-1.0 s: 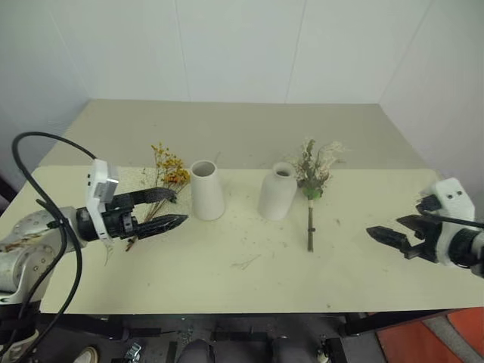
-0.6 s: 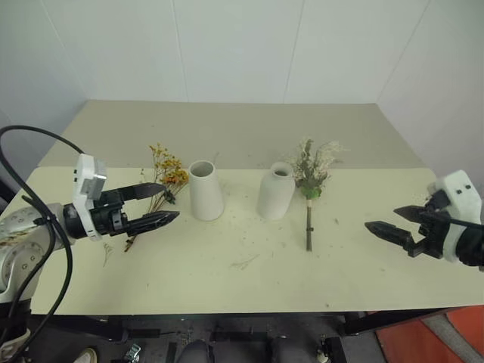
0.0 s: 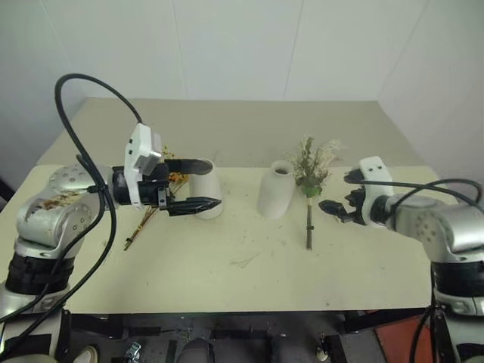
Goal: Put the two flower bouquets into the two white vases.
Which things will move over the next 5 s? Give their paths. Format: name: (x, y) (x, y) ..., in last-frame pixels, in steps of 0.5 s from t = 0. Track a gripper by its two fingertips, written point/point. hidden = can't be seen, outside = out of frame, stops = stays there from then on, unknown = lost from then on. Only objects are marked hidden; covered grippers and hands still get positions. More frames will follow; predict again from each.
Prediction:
pink and cream flower bouquet: (313, 183) (313, 183) (307, 179) (327, 118) (348, 58) (328, 60) (303, 80) (293, 88) (262, 119) (265, 119) (269, 118)
left gripper: (213, 166)/(222, 201) (212, 179)/(220, 212) (209, 187)/(217, 219) (206, 181)/(215, 212) (202, 176)/(214, 205) (199, 173)/(212, 202) (198, 172)/(211, 201) (198, 172)/(212, 201) (198, 172)/(213, 200) (182, 186)/(194, 204) (169, 207)/(176, 215)
right gripper: (318, 204)/(345, 197) (301, 200)/(322, 192) (307, 197)/(315, 194) (312, 145)/(319, 143) (317, 92)/(324, 92) (295, 103)/(301, 102) (275, 126)/(281, 125) (271, 131)/(281, 129) (262, 154)/(291, 147) (259, 190)/(285, 178) (249, 218)/(273, 201)

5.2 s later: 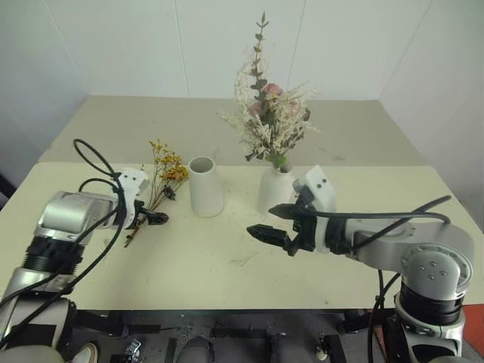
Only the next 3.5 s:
yellow flower bouquet: (160, 186) (143, 151) (123, 107) (134, 60) (167, 59) (198, 68) (207, 105) (205, 126)
left gripper: (164, 216)/(169, 219) (154, 181)/(160, 189) (141, 141)/(150, 155) (155, 99)/(163, 113) (184, 100)/(190, 108) (210, 110)/(215, 112) (205, 126)/(211, 135) (172, 139)/(182, 153)
right gripper: (246, 228)/(268, 210) (247, 230)/(269, 211) (249, 231)/(271, 210) (254, 228)/(279, 207) (259, 225)/(286, 205) (263, 223)/(291, 204) (265, 224)/(292, 205) (277, 229)/(304, 211)

